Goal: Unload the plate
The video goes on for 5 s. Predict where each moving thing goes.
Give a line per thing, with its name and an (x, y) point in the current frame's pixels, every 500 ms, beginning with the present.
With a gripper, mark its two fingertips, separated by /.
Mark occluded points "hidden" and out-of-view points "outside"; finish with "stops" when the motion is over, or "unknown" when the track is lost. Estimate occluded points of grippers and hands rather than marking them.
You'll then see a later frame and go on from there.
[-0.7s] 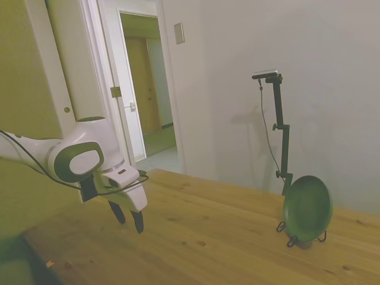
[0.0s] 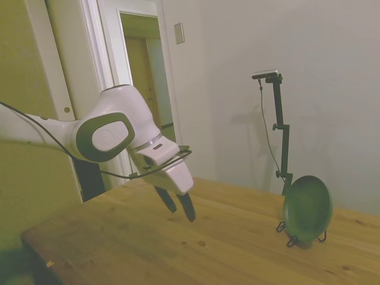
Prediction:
green plate: (308, 208) (308, 208) (308, 208) (308, 208) (308, 208) (308, 208) (308, 208) (310, 208) (312, 208) (313, 208) (314, 202)
gripper: (190, 219)/(173, 211) (277, 222)/(253, 209) (299, 207)/(274, 194) (345, 211)/(315, 196) (337, 203)/(310, 192) (358, 202)/(326, 197) (356, 202)/(324, 198) (356, 203)/(325, 199) (346, 204)/(331, 202) (339, 204)/(337, 204) (337, 197)/(337, 197)

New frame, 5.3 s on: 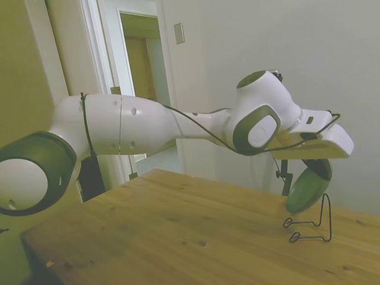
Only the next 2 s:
green plate: (308, 188) (267, 159) (218, 170) (205, 212) (203, 220)
gripper: (328, 174)/(328, 174) (280, 149)/(280, 149) (229, 167)/(229, 167) (222, 206)/(222, 206) (224, 225)/(224, 225)

